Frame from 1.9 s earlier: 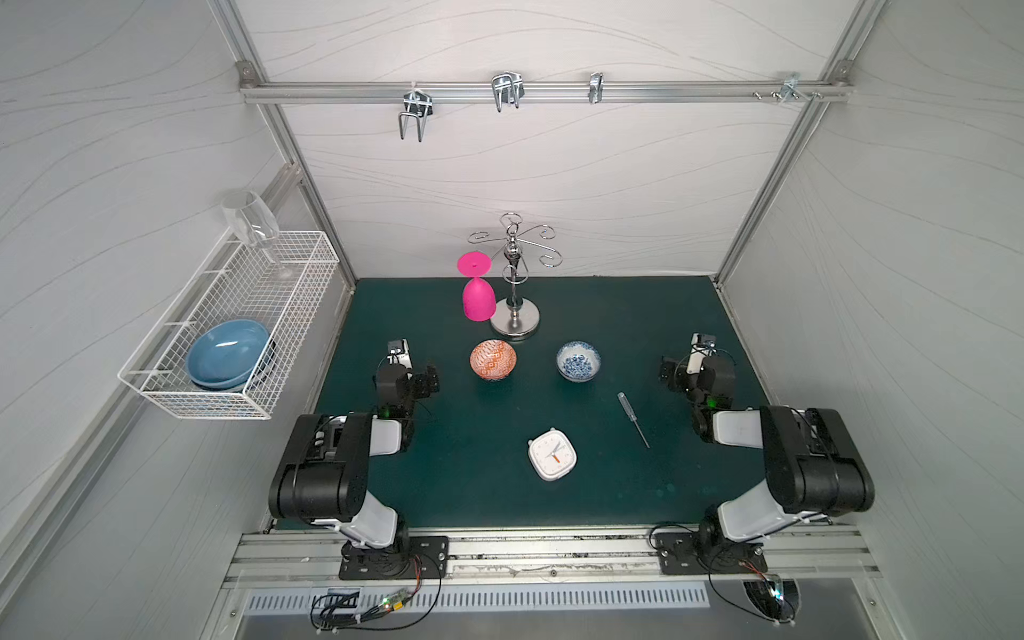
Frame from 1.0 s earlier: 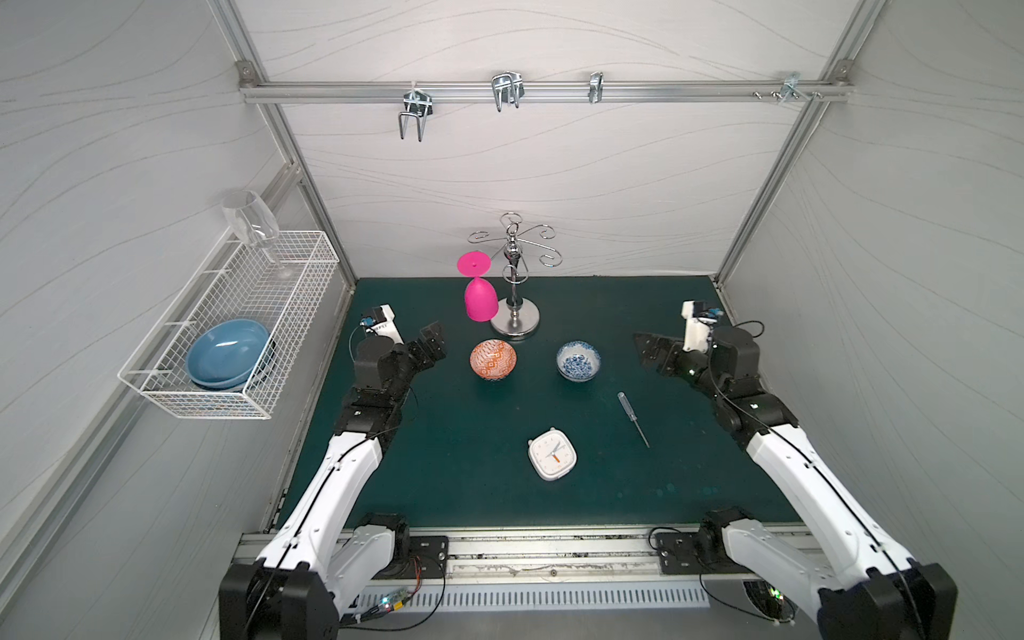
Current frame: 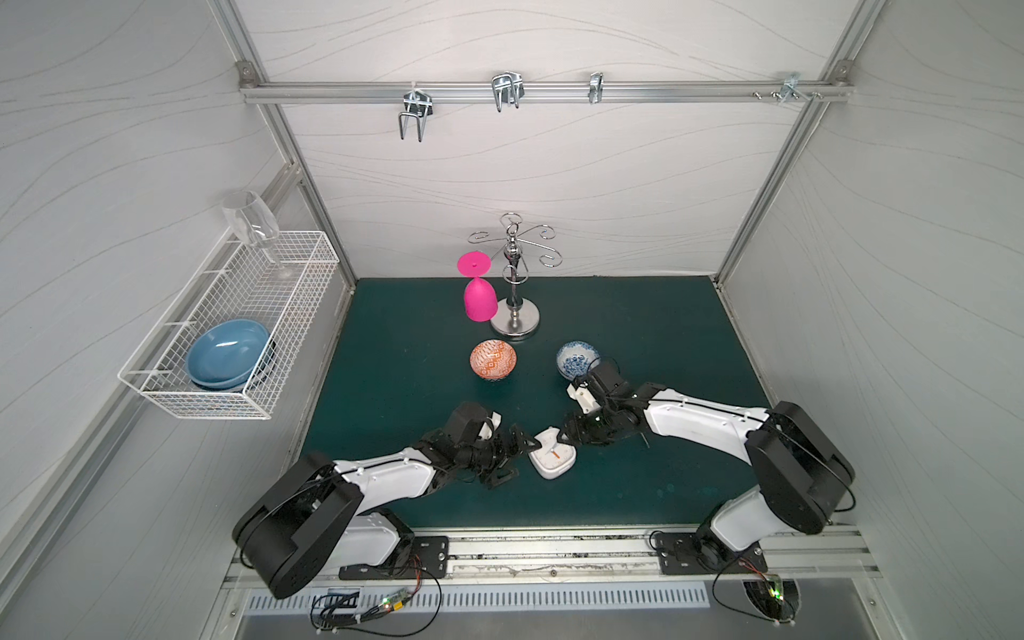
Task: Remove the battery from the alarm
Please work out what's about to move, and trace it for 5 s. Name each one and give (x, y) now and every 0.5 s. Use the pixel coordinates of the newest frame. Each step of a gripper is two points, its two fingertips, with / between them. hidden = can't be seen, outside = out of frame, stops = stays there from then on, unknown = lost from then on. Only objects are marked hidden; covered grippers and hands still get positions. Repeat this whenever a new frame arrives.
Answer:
white alarm clock: (552, 454) (554, 452) (555, 448) (544, 411) (552, 432) (566, 432) (568, 430) (603, 403) (606, 394) (578, 412) (563, 416)
small white battery cover: hidden hidden hidden hidden hidden hidden hidden (627, 398) (618, 401) (592, 413) (577, 414)
left gripper: (515, 474)/(536, 443) (534, 467)/(555, 435) (542, 459)/(560, 437) (544, 424)/(555, 410) (557, 450)/(560, 429) (568, 448)/(570, 427) (568, 448)/(571, 427) (529, 472)/(548, 435) (520, 453)/(540, 422) (548, 431)/(558, 415) (562, 422)/(565, 411)
right gripper: (566, 443)/(560, 432) (572, 438)/(565, 426) (581, 434)/(576, 421) (637, 414)/(616, 381) (618, 442)/(587, 400) (600, 437)/(566, 397) (590, 434)/(576, 410) (617, 407)/(607, 387) (616, 397)/(610, 382) (589, 414)/(584, 402) (579, 412)/(573, 402)

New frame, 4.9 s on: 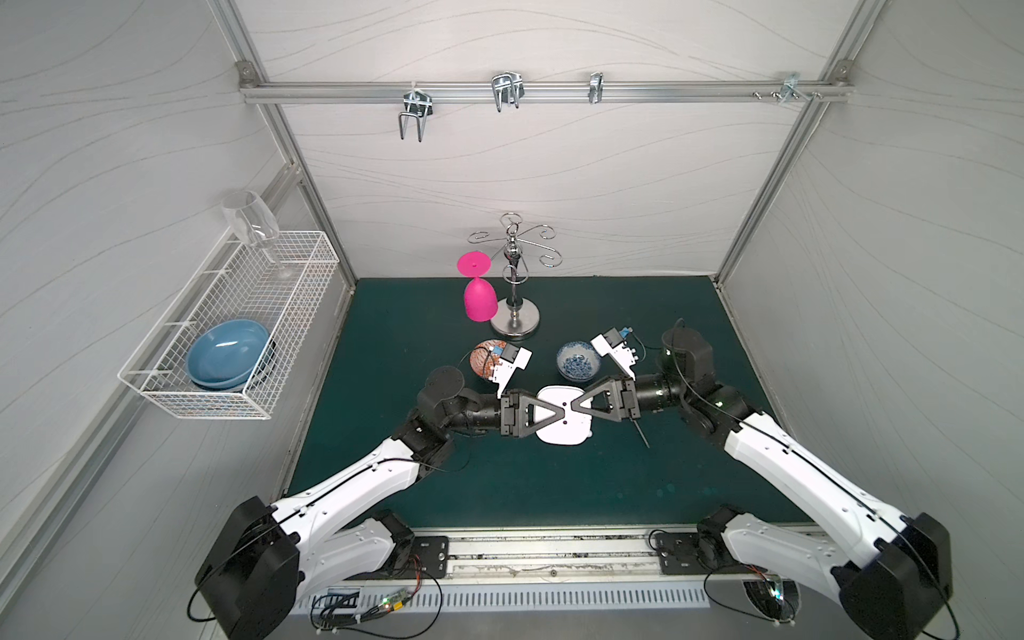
white alarm clock: (563, 416) (560, 416) (550, 438) (557, 441) (562, 443) (562, 443) (561, 442) (560, 441) stops
small white battery cover: (578, 414) (574, 414) (562, 437) (569, 439) (573, 440) (573, 440) (573, 439) (576, 439) (585, 440) (594, 442) (594, 442)
left gripper: (562, 422)/(565, 411) (562, 422)/(565, 411) (552, 442)/(557, 429) (558, 445)/(564, 432) (562, 446)/(568, 434) (560, 446)/(567, 434) (560, 446)/(566, 434) (560, 446)/(566, 433) (559, 445)/(565, 433) (558, 445)/(565, 432) (540, 441)/(550, 427)
right gripper: (576, 418)/(570, 406) (589, 392)/(584, 382) (600, 430)/(592, 421) (587, 436)/(580, 427) (578, 440)/(571, 430) (576, 441)/(571, 433) (576, 442)/(571, 435) (581, 440)/(575, 433) (592, 437)/(586, 429) (603, 434)/(597, 424) (584, 450)/(581, 438)

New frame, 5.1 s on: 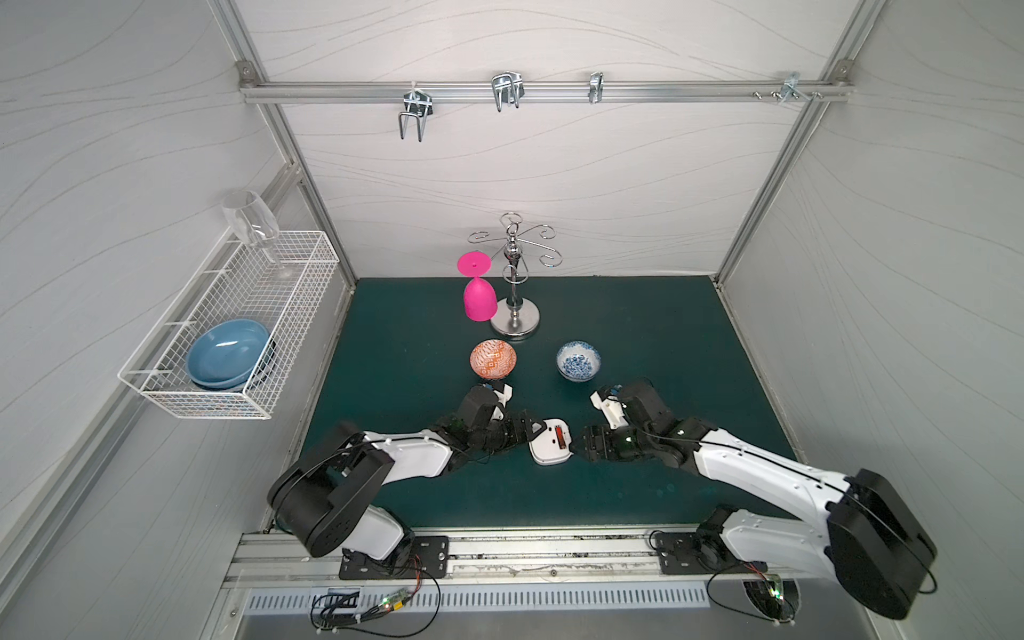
white alarm clock: (550, 442) (539, 440) (533, 435) (536, 437) (549, 426) (556, 423) stops
screwdriver with clear handle: hidden (634, 419) hidden (634, 419) (634, 419) (630, 407) (618, 400) (599, 404) (594, 406) (604, 405) (618, 403)
left gripper: (534, 440)/(546, 426) (496, 438)/(504, 426) (485, 459)/(493, 448) (506, 456)/(514, 446) (520, 436)/(527, 426) (545, 432)/(551, 422) (574, 443)/(583, 427) (588, 440)/(596, 427) (581, 443)/(596, 428) (554, 439)/(566, 421) (523, 432)/(530, 411)
right gripper: (576, 454)/(573, 442) (534, 466)/(541, 445) (517, 464)/(522, 448) (626, 410)/(621, 395) (626, 410)/(633, 406) (626, 399)/(629, 394) (618, 394)/(614, 384) (602, 401)/(599, 391) (597, 407)/(594, 397) (606, 406)/(603, 397) (618, 403)/(614, 395)

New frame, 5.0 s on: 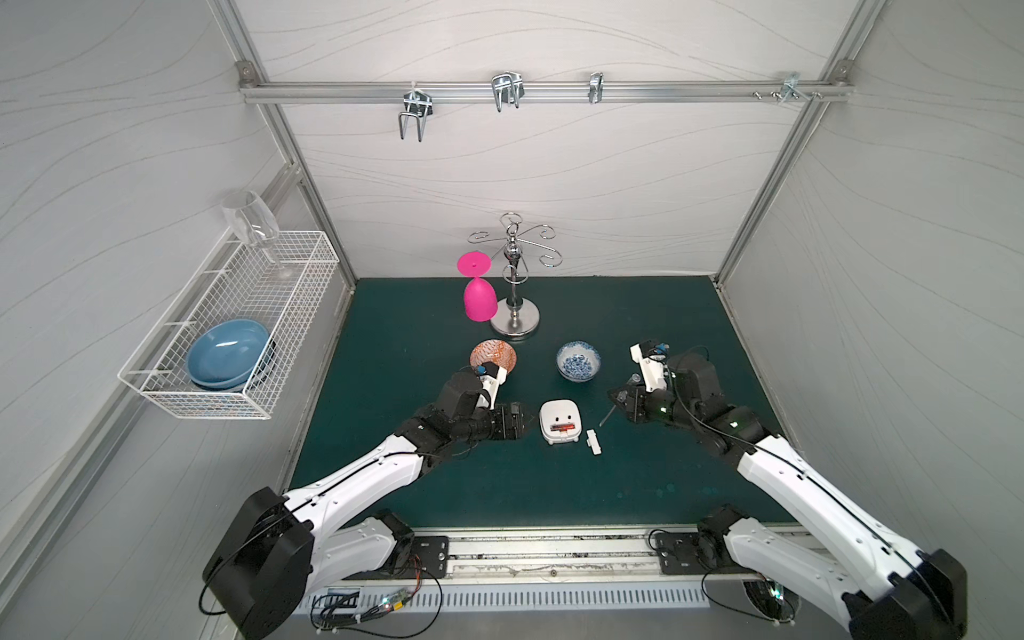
screwdriver with clear handle: (618, 403) (604, 407) (591, 411) (592, 412) (591, 410) (594, 410) (590, 397) (619, 389) (643, 406) (652, 416) (644, 416)
left gripper: (523, 432)/(530, 411) (533, 430)/(540, 416) (543, 429)/(551, 420) (547, 430)/(555, 423) stops
right gripper: (618, 403)/(614, 395) (602, 409)/(599, 401) (587, 416)/(583, 408) (588, 417)/(585, 409) (589, 414)/(586, 406) (597, 411)/(594, 403) (595, 398)/(592, 390) (616, 395)/(613, 387) (639, 407)/(643, 405) (647, 412)/(656, 413) (636, 408)/(649, 408)

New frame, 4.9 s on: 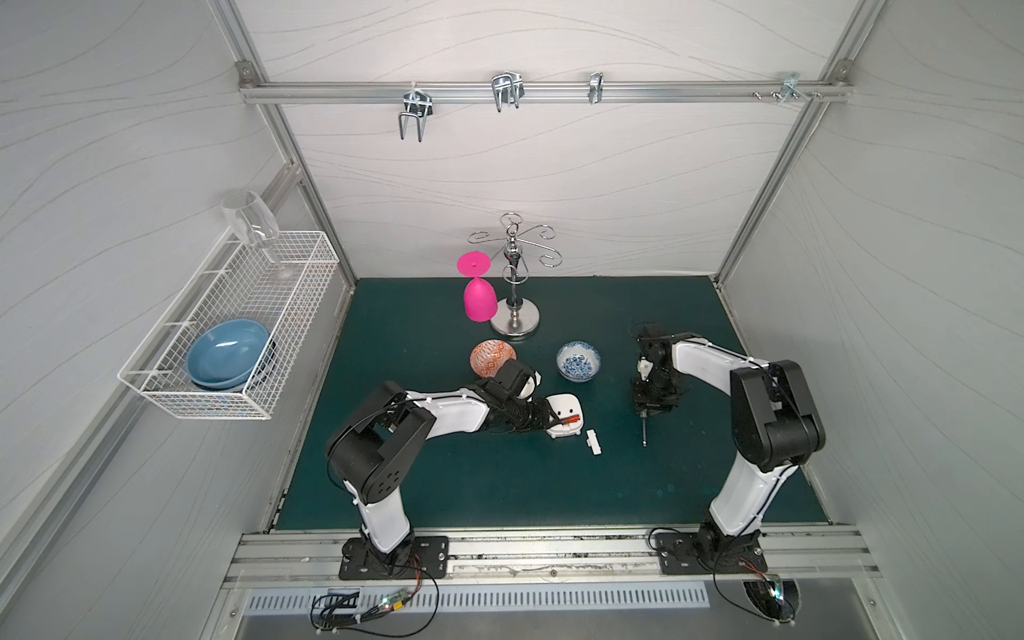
white alarm clock: (563, 416) (563, 416) (563, 416) (563, 416) (563, 416) (564, 416) (564, 416) (563, 416) (556, 416) (545, 416) (537, 416)
red battery: (570, 419) (570, 419) (570, 419) (570, 419) (570, 419) (589, 415) (608, 410) (624, 407) (624, 407) (624, 408) hidden
left gripper: (554, 427)/(562, 421) (554, 427)/(562, 421) (554, 427)/(562, 421) (554, 427)/(562, 421) (554, 427)/(562, 421) (554, 422)/(562, 415) (554, 417)/(562, 409) (550, 414)/(557, 405) (529, 417)/(536, 408) (514, 419)/(521, 410) (521, 408)/(527, 399)
right gripper: (638, 410)/(648, 410) (629, 403)/(653, 402) (579, 421)/(584, 413) (571, 422)/(576, 414) (570, 422)/(574, 416) (588, 417)/(594, 412) (607, 412)/(613, 408) (614, 409)/(619, 404) (572, 414)/(572, 402) (542, 417)/(538, 399) (535, 430)/(534, 413)

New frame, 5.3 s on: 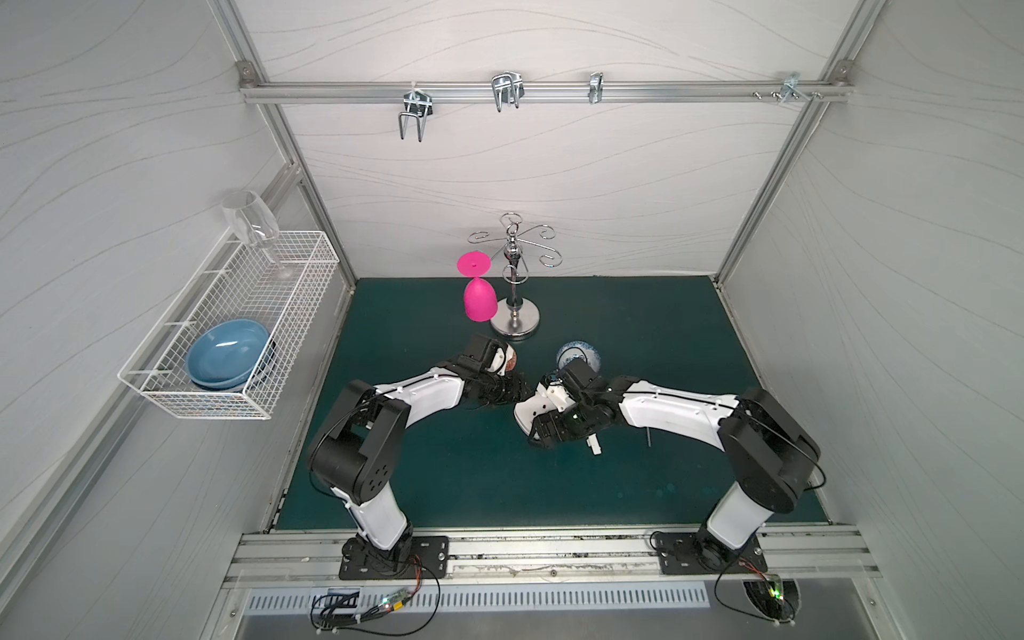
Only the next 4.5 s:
small white battery cover: (594, 442) (594, 442) (594, 442) (594, 442) (594, 442) (594, 442) (597, 426) (602, 400) stops
left gripper: (530, 397)/(536, 387) (528, 406)/(536, 398) (529, 414)/(536, 406) (523, 422)/(531, 413) (522, 424)/(530, 414) (522, 424)/(530, 414) (533, 433)/(543, 421) (551, 448)/(565, 433) (571, 440)/(583, 425) (590, 426)/(600, 413)
right gripper: (533, 443)/(536, 427) (540, 433)/(543, 420) (578, 429)/(584, 422) (587, 443)/(600, 440) (587, 446)/(600, 444) (588, 446)/(597, 443) (593, 431)/(598, 426) (600, 405)/(600, 398) stops

